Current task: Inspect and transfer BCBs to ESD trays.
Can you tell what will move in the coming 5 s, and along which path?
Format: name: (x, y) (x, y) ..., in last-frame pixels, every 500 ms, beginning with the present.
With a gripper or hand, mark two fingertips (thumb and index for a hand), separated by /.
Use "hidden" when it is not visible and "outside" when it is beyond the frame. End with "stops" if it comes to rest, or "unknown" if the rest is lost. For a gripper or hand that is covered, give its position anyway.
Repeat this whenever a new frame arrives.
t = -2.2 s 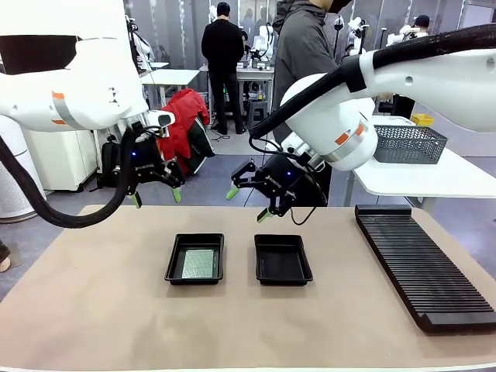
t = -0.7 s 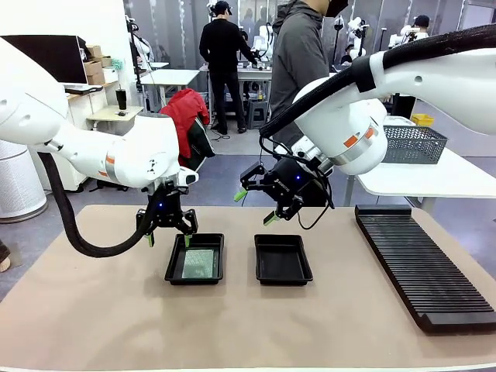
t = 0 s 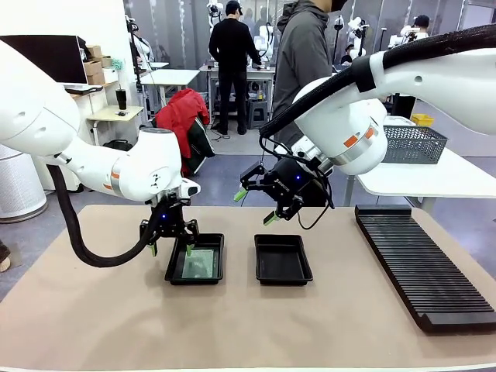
black plastic tray: (195, 259) (195, 259) (195, 259) (195, 259) (195, 259) (195, 259) (195, 259) (194, 260) (195, 260) (195, 259) (184, 253)
light green circuit board: (198, 263) (198, 263) (198, 263) (198, 263) (198, 263) (198, 263) (198, 263) (197, 264) (198, 264) (198, 263) (188, 258)
robot's left gripper: (188, 253)/(156, 252) (188, 255)/(157, 254) (188, 255)/(158, 254) (186, 256)/(161, 256) (184, 255)/(165, 255) (180, 255)/(169, 255) (178, 254)/(172, 254) (176, 254)/(175, 254) (177, 253)/(176, 254) (177, 252)/(176, 252) (168, 245)/(167, 245)

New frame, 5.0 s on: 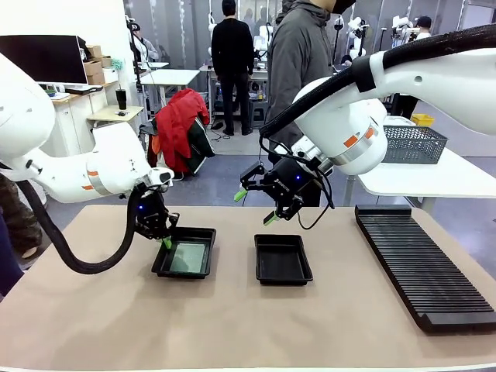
black plastic tray: (184, 253) (152, 252) (119, 251) (97, 253) (90, 260) (89, 265) stops
light green circuit board: (188, 258) (156, 257) (124, 257) (102, 259) (95, 267) (95, 270) stops
hand on the left: outside outside outside outside (398, 115)/(391, 123) (415, 119)/(410, 126) (410, 139)/(408, 146) (405, 137)/(405, 144) (415, 119)/(412, 128) (411, 98)/(407, 107) outside
robot's left gripper: (168, 245)/(167, 245) (146, 239)/(146, 239) (106, 241)/(105, 241) (82, 248)/(81, 248) (77, 253)/(76, 254) (76, 258)/(75, 258) (79, 257)/(71, 259) (80, 255)/(61, 258) (78, 245)/(45, 247) (75, 238)/(38, 236) (74, 234)/(37, 231)

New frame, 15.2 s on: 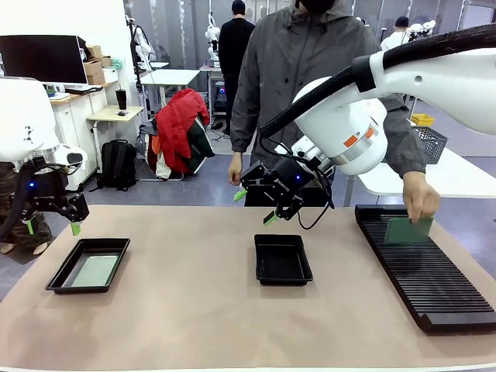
dark green circuit board: (408, 230) (408, 236) (407, 239) stops
hand on the left: (238, 183)/(234, 185) (236, 185)/(233, 188) (232, 182)/(227, 185) (219, 186)/(215, 188) (217, 198)/(212, 200) (223, 204)/(218, 207) (251, 198)/(246, 201) (285, 185)/(280, 189) (300, 179)/(294, 182) (312, 182)/(308, 185) (320, 191)/(316, 194)
hand on the right: (410, 218)/(414, 222) (412, 226)/(415, 231) (409, 229)/(413, 234) (401, 205)/(414, 205) outside outside outside outside outside outside outside
robot's right gripper: (263, 222)/(236, 199) (263, 222)/(236, 199) (263, 222)/(236, 199) (263, 222)/(236, 199) (263, 222)/(236, 199) (263, 222)/(236, 199) (283, 216)/(255, 197) (347, 189)/(323, 180) (413, 149)/(407, 155) (459, 126)/(479, 141) (475, 113)/outside

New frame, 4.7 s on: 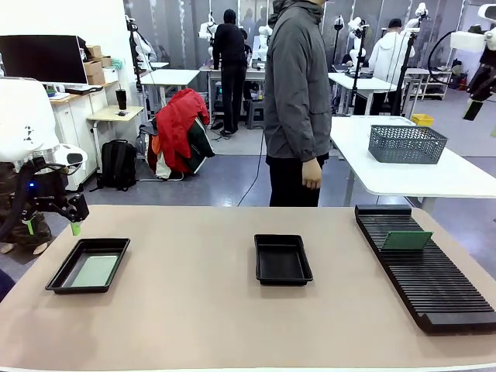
hand on the left: (319, 185)/(315, 188) (321, 195)/(316, 198) (325, 194)/(320, 197) (326, 194)/(322, 197) (325, 195)/(320, 198) (322, 196)/(317, 199) stops
robot's right gripper: (467, 120)/outside (477, 110)/outside (476, 110)/outside (476, 110)/outside (453, 137)/(482, 158) (435, 172)/(459, 196) (424, 195)/(445, 220) (415, 212)/(433, 237) (407, 223)/(423, 248) (405, 227)/(419, 251) (404, 226)/(418, 250)

